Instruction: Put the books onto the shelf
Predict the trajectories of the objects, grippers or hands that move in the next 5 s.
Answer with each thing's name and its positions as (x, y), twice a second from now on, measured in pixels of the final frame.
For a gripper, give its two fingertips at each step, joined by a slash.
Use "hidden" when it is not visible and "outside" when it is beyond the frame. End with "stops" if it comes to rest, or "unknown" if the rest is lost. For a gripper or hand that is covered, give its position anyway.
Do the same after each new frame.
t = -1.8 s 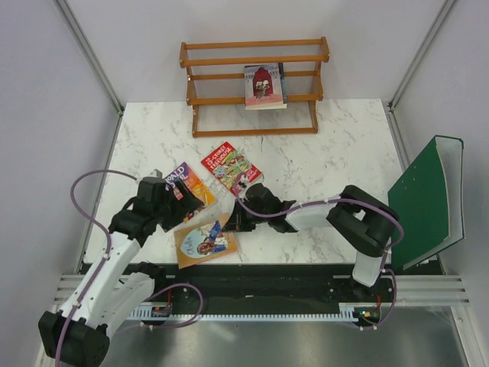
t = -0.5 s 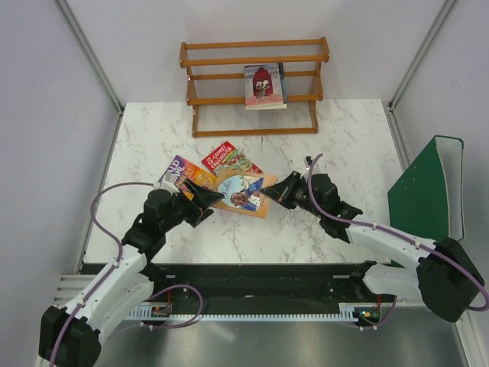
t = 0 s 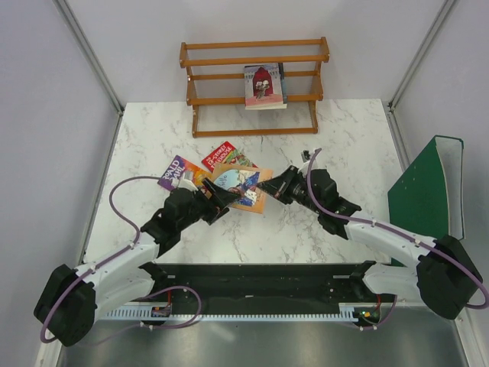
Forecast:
orange Othello book: (240, 188) (238, 184) (239, 175) (241, 174) (244, 174) (247, 165) (251, 139) (255, 113) (260, 96) (264, 81) (270, 80)
robot's left gripper: (228, 207)/(239, 195) (231, 179)/(231, 179) (235, 170)/(235, 169) (238, 169)/(238, 168) (238, 168)/(238, 168) (217, 187)/(230, 175) (206, 212)/(221, 201) (205, 216)/(220, 204) (204, 216)/(220, 205) stops
robot's right gripper: (258, 185)/(258, 185) (255, 199)/(258, 201) (268, 205)/(275, 214) (260, 200)/(267, 207) (258, 192)/(258, 192) (261, 185)/(261, 185) (261, 148)/(261, 148) (264, 128)/(264, 128) (269, 111)/(269, 111) (269, 96)/(269, 96) (275, 94)/(275, 94)

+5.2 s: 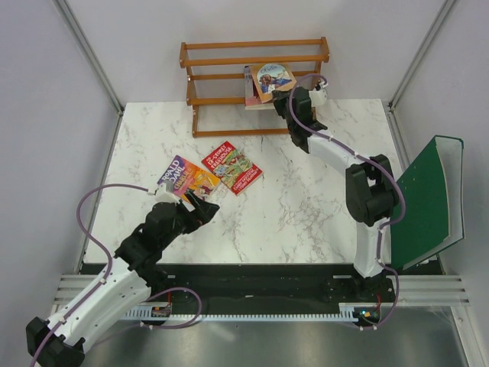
robot's right gripper: (275, 93)/(275, 93) (270, 95)/(270, 95) (271, 96)/(271, 96) (273, 101)/(273, 102) (271, 102)/(277, 113) (270, 105)/(272, 110) (264, 109)/(265, 112) (261, 109)/(263, 111) (257, 104)/(258, 106) (254, 105)/(255, 106) (253, 104)/(254, 105)

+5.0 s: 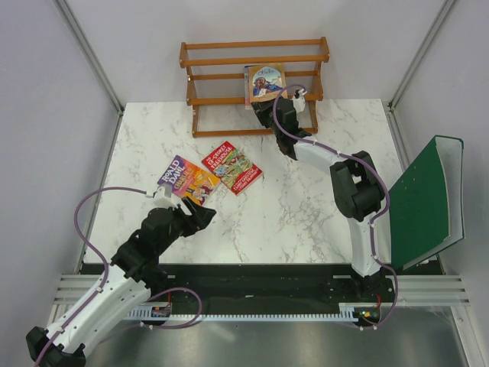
robot's right gripper: (253, 104)/(254, 105) (250, 104)/(251, 105) (248, 103)/(252, 109) (249, 117)/(253, 122) (228, 95)/(228, 95) (236, 104)/(236, 104) (241, 104)/(241, 104) (245, 104)/(245, 104) (246, 109)/(246, 109) (255, 101)/(255, 101) (259, 108)/(259, 108)

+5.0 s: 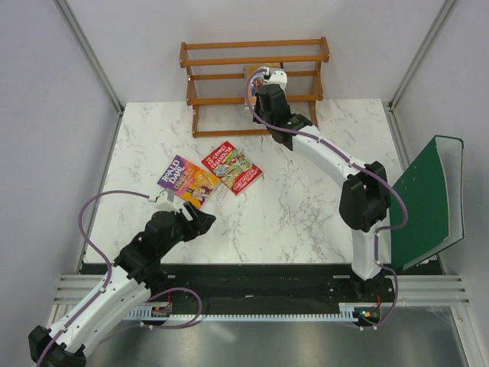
red Treehouse book: (231, 168) (231, 168) (231, 168) (231, 168) (231, 168) (231, 168) (230, 169) (231, 173) (235, 181) (240, 176) (245, 175)
robot's left gripper: (198, 223)/(214, 216) (198, 223)/(214, 217) (198, 224)/(214, 217) (199, 224)/(215, 218) (198, 225)/(216, 218) (209, 203)/(231, 196) (223, 200)/(243, 192) (225, 192)/(243, 182) (220, 198)/(239, 188) (222, 203)/(237, 191) (234, 187)/(240, 181)
robot's right gripper: (259, 108)/(259, 108) (252, 114)/(252, 114) (252, 106)/(252, 106) (251, 102)/(251, 102) (255, 124)/(257, 124) (251, 162)/(269, 161) (243, 164)/(258, 167) (246, 170)/(253, 174) (251, 188)/(251, 189) (258, 181)/(259, 181) (260, 188)/(261, 189)

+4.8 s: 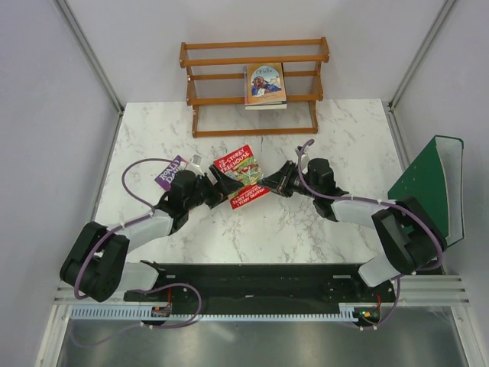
red Treehouse book: (241, 177) (250, 172) (255, 164) (257, 162) (260, 161) (261, 169) (261, 174) (261, 176) (262, 157) (256, 136) (249, 119)
robot's left gripper: (230, 194)/(242, 184) (242, 178)/(243, 176) (248, 169)/(249, 168) (252, 169)/(253, 168) (251, 168)/(252, 167) (252, 175)/(254, 173) (253, 181)/(255, 180) (254, 183)/(255, 182) (242, 193)/(258, 185) (214, 215)/(232, 207) (211, 219)/(230, 211)
robot's right gripper: (259, 184)/(259, 184) (263, 192)/(271, 200) (275, 196)/(281, 207) (263, 188)/(268, 199) (268, 187)/(269, 188) (270, 187)/(272, 192) (269, 186)/(272, 191) (271, 189)/(271, 190) (274, 175)/(275, 177) (270, 152)/(271, 153) (258, 130)/(259, 131)

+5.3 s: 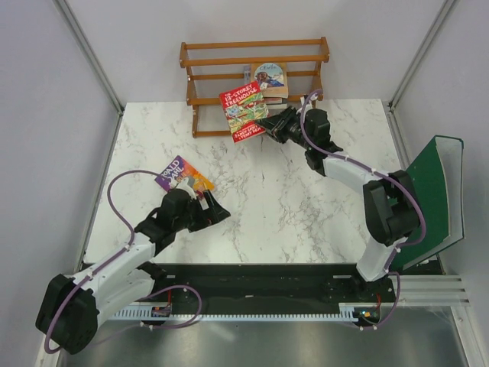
red Treehouse book: (246, 112) (237, 106) (225, 103) (219, 101) (223, 104) (233, 100) (232, 90) (252, 84) (264, 80) (268, 78) (269, 76)
robot's right gripper: (257, 122)/(258, 124) (254, 115)/(255, 117) (234, 113)/(235, 115) (236, 112)/(237, 114) (236, 113)/(237, 115) (245, 109)/(246, 111) (244, 98)/(244, 100) (263, 95)/(264, 97) (276, 92)/(277, 94) (277, 91)/(278, 93) (277, 86)/(278, 88)

